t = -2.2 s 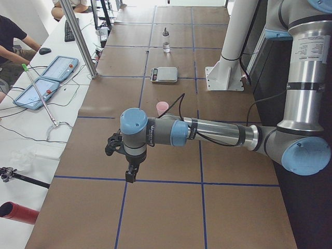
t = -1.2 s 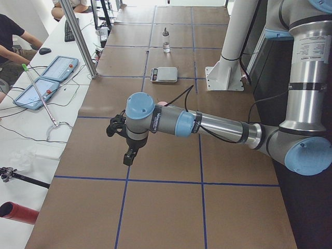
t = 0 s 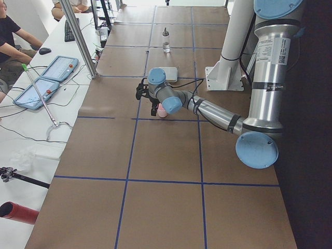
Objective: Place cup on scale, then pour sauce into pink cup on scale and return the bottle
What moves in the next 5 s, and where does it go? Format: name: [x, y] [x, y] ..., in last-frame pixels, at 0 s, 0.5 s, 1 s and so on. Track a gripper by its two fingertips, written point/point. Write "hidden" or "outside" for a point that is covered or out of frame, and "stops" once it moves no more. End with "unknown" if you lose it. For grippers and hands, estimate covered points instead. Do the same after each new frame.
pink cup: [162, 109] [162, 109] [162, 109] [162, 109] [162, 109] [163, 99] [164, 80] [165, 63] [166, 65] stops
robot's left gripper: [155, 114]/[158, 101] [158, 116]/[159, 104] [159, 116]/[159, 104] [162, 116]/[162, 105] [164, 115]/[164, 107] [163, 106]/[163, 106] [161, 79]/[161, 79] [167, 67]/[167, 66] [167, 68]/[167, 68] stops

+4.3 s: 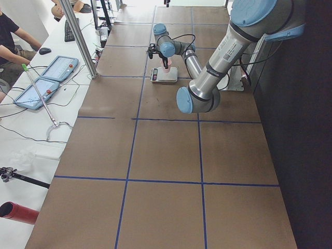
robot's left gripper: [167, 69]/[167, 68] [166, 70]/[166, 70] [166, 69]/[166, 66] [166, 67]/[166, 59] [162, 70]/[162, 62] [157, 75]/[158, 65] [142, 92]/[146, 83] [131, 109]/[138, 100] stops
robot's right gripper: [168, 6]/[165, 4] [168, 6]/[165, 4] [169, 9]/[166, 7] [172, 16]/[169, 14] [177, 30]/[174, 27] [179, 40]/[177, 35] [175, 40]/[175, 34] [174, 42]/[173, 36] [173, 43]/[172, 37] [172, 44]/[172, 38] [170, 43]/[170, 37]

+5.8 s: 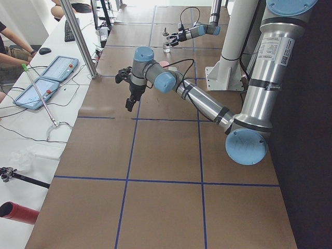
clear glass sauce bottle: [166, 42] [166, 42] [166, 42] [165, 42] [164, 42] [163, 42] [161, 42] [159, 42] [157, 41] [157, 42] [158, 45]
robot's right gripper: [167, 44]/[167, 38] [166, 44]/[166, 38] [165, 46]/[165, 39] [164, 45]/[164, 40] [163, 43]/[162, 39] [161, 43]/[160, 39] [160, 48]/[158, 44] [159, 50]/[157, 46] [156, 47]/[154, 42] [156, 46]/[154, 39] [158, 49]/[155, 41]

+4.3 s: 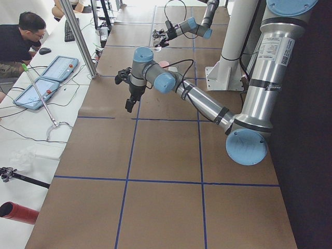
clear glass sauce bottle: [156, 41] [157, 44] [158, 46] [159, 48] [158, 47] [157, 46] [157, 46] [158, 46] [158, 46] stops

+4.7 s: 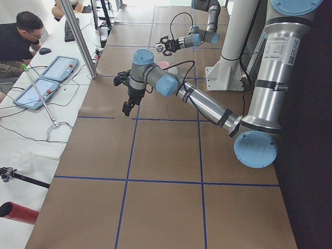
clear glass sauce bottle: [160, 48] [161, 45] [162, 42] [163, 39] [164, 38] [166, 39] stops
robot's right gripper: [159, 52]/[157, 44] [161, 49]/[160, 42] [161, 42]/[162, 37] [161, 41]/[162, 37] [162, 40]/[162, 36] [163, 42]/[164, 38] [164, 43]/[165, 38] [165, 43]/[165, 39] [166, 44]/[167, 38] [170, 44]/[169, 38] [175, 43]/[174, 37]

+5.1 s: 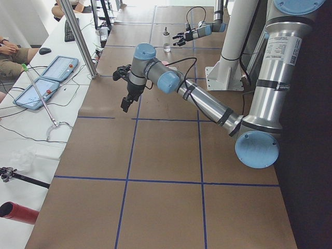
robot's left gripper: [126, 111]/[136, 101] [126, 111]/[136, 101] [126, 113]/[136, 103] [124, 118]/[135, 108] [119, 128]/[130, 117] [113, 145]/[125, 133] [119, 159]/[128, 144] [130, 174]/[138, 157] [138, 179]/[144, 161] [148, 169]/[151, 150] [143, 170]/[148, 152]
robot's right gripper: [177, 42]/[176, 36] [180, 35]/[178, 30] [179, 32]/[177, 27] [175, 30]/[174, 25] [171, 25]/[169, 19] [166, 13]/[164, 8] [166, 1]/outside outside outside outside outside

